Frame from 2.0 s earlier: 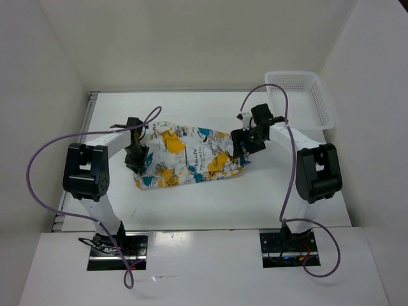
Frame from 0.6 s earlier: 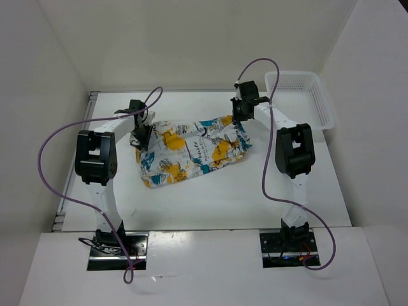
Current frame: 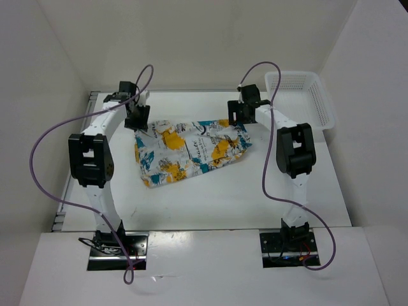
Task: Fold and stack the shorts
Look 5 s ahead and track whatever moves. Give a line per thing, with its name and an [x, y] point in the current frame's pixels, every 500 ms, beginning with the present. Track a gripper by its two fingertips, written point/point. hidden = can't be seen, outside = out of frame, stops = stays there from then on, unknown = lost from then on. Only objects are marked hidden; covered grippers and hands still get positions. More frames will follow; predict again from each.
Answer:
patterned white, teal and yellow shorts: [189, 152] [189, 152] [189, 152] [203, 149] [213, 147] [204, 148] [197, 146] stops
robot's left gripper: [137, 130]/[146, 131] [133, 136]/[142, 137] [141, 138]/[145, 138] [160, 139]/[167, 140] [166, 133]/[174, 135] [176, 141]/[176, 141] [179, 137]/[179, 137] [176, 135]/[176, 135] [164, 128]/[170, 129] [164, 122]/[172, 124] [165, 137]/[172, 138]
robot's right gripper: [230, 124]/[245, 123] [232, 140]/[244, 139] [238, 139]/[238, 139] [250, 124]/[250, 124] [260, 117]/[260, 117] [228, 123]/[228, 123] [191, 131]/[191, 131] [174, 137]/[182, 130] [173, 139]/[175, 136] [182, 159]/[187, 150] [182, 156]/[186, 148]

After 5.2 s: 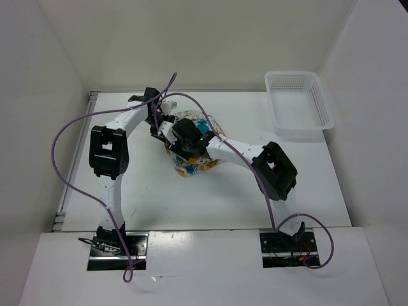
robot's left gripper: [167, 142]/[173, 142] [169, 147]/[171, 147] [169, 147]/[171, 147] [170, 147]/[171, 147] [170, 146]/[171, 146] [170, 146]/[171, 146] [170, 146]/[171, 146] [170, 145]/[171, 145] [171, 143]/[171, 143] [161, 133]/[166, 134] [181, 130]/[185, 132]
robot's right gripper: [182, 153]/[186, 144] [181, 151]/[187, 140] [185, 151]/[189, 144] [186, 151]/[186, 151] [185, 154]/[189, 145] [189, 157]/[191, 152] [190, 153]/[190, 153] [185, 150]/[185, 150] [181, 164]/[182, 155] [176, 151]/[178, 143] [217, 152]/[217, 152]

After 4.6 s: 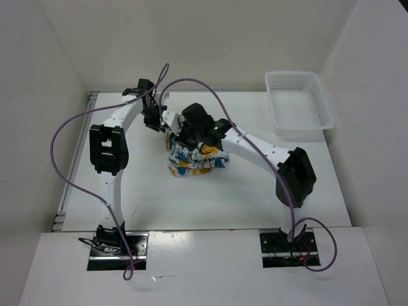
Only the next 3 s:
robot's left gripper: [160, 131]/[165, 132] [184, 134]/[188, 135] [177, 141]/[180, 142] [168, 120]/[175, 122] [113, 129]/[127, 128] [114, 138]/[134, 137] [114, 139]/[133, 139]
robot's right gripper: [181, 145]/[183, 141] [220, 155]/[220, 155] [222, 158]/[222, 158] [221, 118]/[223, 116] [278, 117]/[283, 115] [287, 127]/[295, 125] [285, 133]/[294, 130]

